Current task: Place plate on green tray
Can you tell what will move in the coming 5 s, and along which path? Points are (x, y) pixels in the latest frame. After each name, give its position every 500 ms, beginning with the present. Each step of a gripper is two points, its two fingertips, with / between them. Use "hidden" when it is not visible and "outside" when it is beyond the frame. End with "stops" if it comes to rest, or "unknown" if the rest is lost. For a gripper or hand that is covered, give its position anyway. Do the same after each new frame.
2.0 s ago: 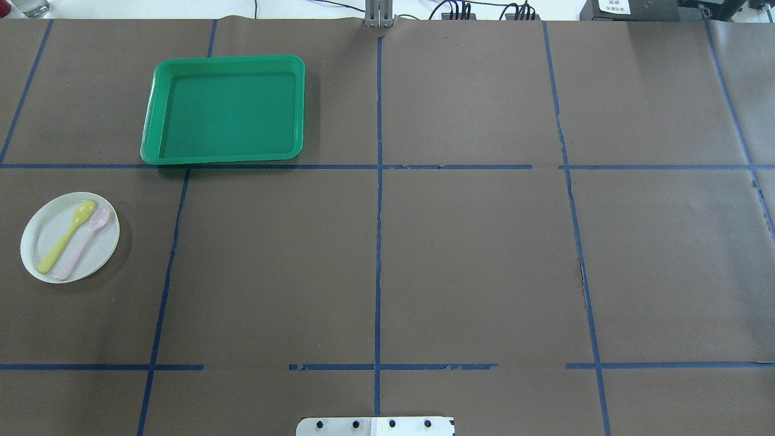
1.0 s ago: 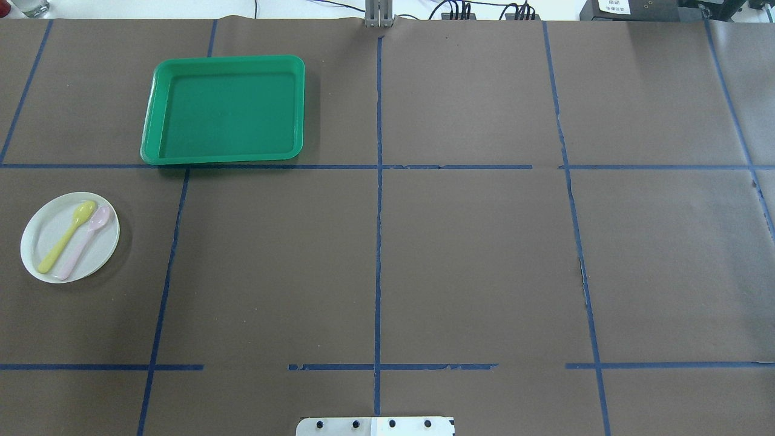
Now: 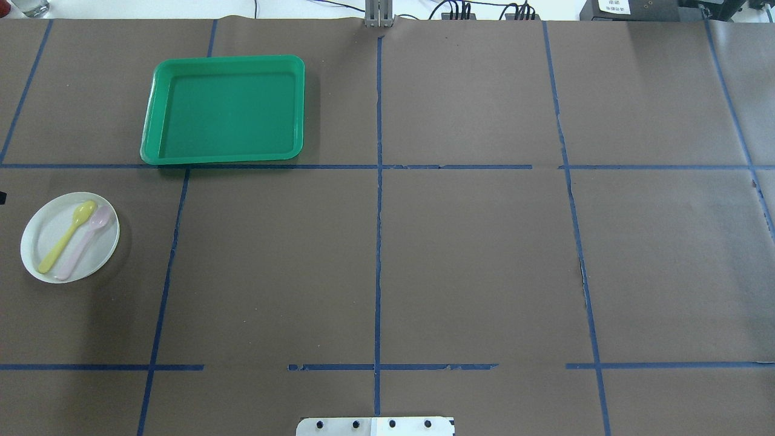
white plate: (70, 237) (70, 237) (70, 237) (70, 237) (71, 237) (72, 238) (72, 240) (68, 237) (64, 219) (60, 201) (84, 158)
yellow spoon: (68, 235) (68, 235) (68, 235) (68, 235) (68, 235) (69, 237) (68, 239) (64, 236) (60, 219) (56, 202) (80, 161)
pink spoon: (85, 241) (85, 241) (85, 241) (85, 241) (85, 241) (88, 240) (89, 239) (87, 236) (83, 217) (80, 198) (103, 154)
robot's left gripper: outside/(6, 199) outside/(35, 210) (14, 209)/(48, 212) (28, 215)/(59, 219) (41, 222)/(60, 225) (42, 226)/(53, 228) (39, 233)/(43, 234) (30, 231)/(31, 231) (15, 229)/(16, 229) (7, 210)/(8, 210) (58, 134)/(59, 133)

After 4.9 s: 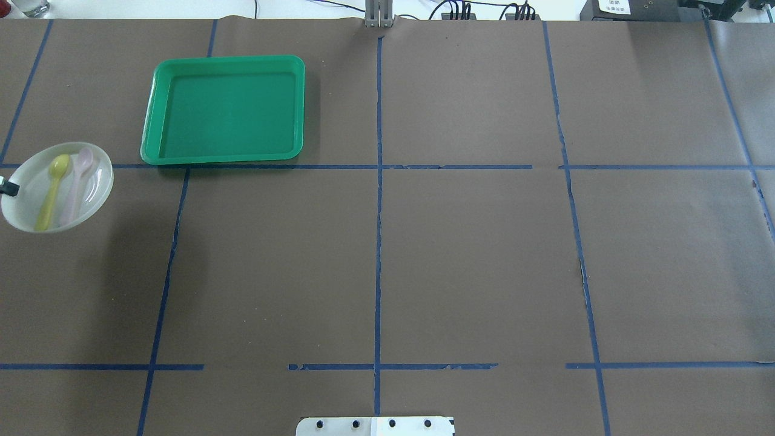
white plate: (57, 188) (146, 99) (196, 98) (229, 108) stops
yellow spoon: (53, 190) (140, 101) (190, 101) (223, 111) stops
pink spoon: (77, 184) (162, 94) (210, 93) (241, 102) stops
robot's left gripper: (41, 154)/(42, 154) (103, 114)/(104, 113) (159, 117)/(160, 116) (194, 129)/(195, 129) (193, 129)/(195, 128) (178, 124)/(196, 110) (116, 94)/(148, 79) (18, 72)/(52, 81) outside outside outside

